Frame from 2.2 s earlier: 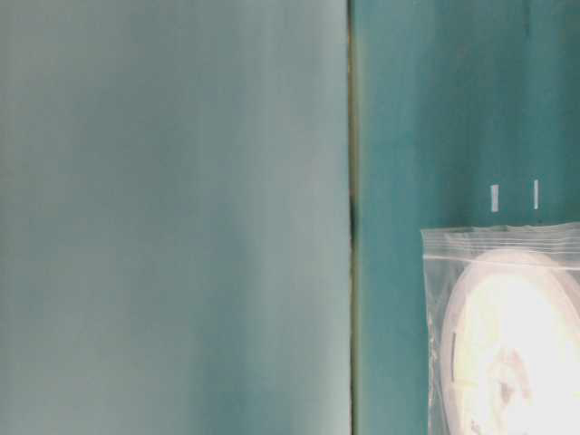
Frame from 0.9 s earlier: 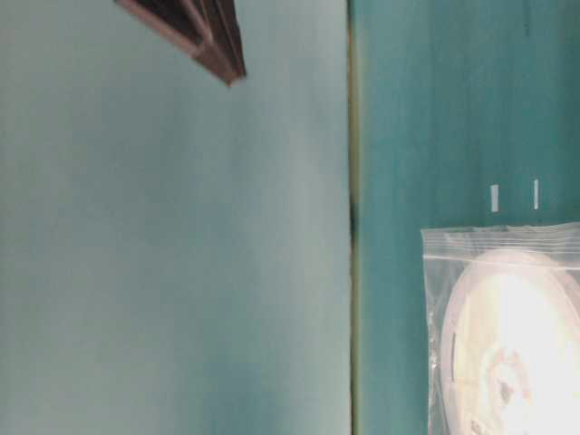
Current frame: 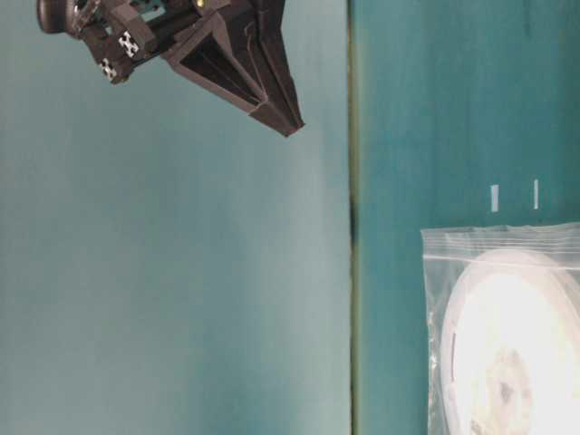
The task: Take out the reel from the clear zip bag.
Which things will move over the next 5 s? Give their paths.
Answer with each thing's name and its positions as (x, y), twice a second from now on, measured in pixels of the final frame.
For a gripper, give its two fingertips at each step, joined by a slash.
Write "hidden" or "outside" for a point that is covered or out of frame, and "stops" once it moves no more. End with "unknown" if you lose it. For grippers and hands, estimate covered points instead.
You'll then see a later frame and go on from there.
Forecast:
white component reel: (509, 391) (509, 391) (509, 391) (510, 385) (510, 379) (510, 378) (510, 378) (510, 378) (510, 378) (511, 382) (511, 388)
black robot gripper: (287, 136)/(303, 125) (287, 136)/(304, 125) (288, 136)/(305, 124) (295, 133)/(311, 123) (302, 131)/(318, 121) (359, 172)/(379, 150) (429, 225)/(456, 187) (476, 264)/(506, 217) (476, 284)/(506, 234) (475, 286)/(499, 246) (476, 276)/(490, 253)

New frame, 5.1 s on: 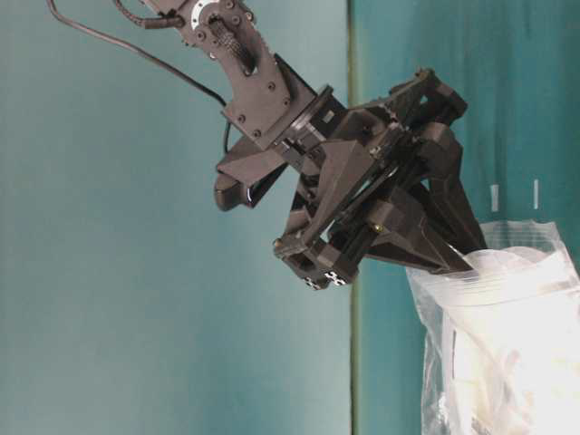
white component reel: (511, 390) (512, 392) (511, 386) (511, 347) (510, 288) (509, 234) (508, 197) (507, 152) (506, 111) (506, 73) (506, 55)
black robot gripper: (477, 274)/(488, 255) (478, 274)/(487, 260) (477, 268)/(487, 256) (478, 231)/(487, 219) (480, 178)/(486, 165) (477, 128)/(483, 113) (472, 94)/(478, 78) (471, 52)/(477, 35) (469, 12)/(475, 6) outside outside

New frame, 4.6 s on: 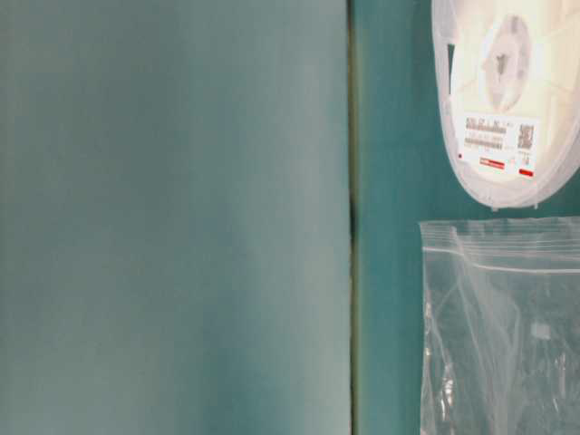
white component reel: (506, 63) (506, 53) (506, 48) stops
clear zip bag: (508, 369) (508, 369) (510, 370) (507, 361) (503, 350) (507, 353) (511, 355) stops

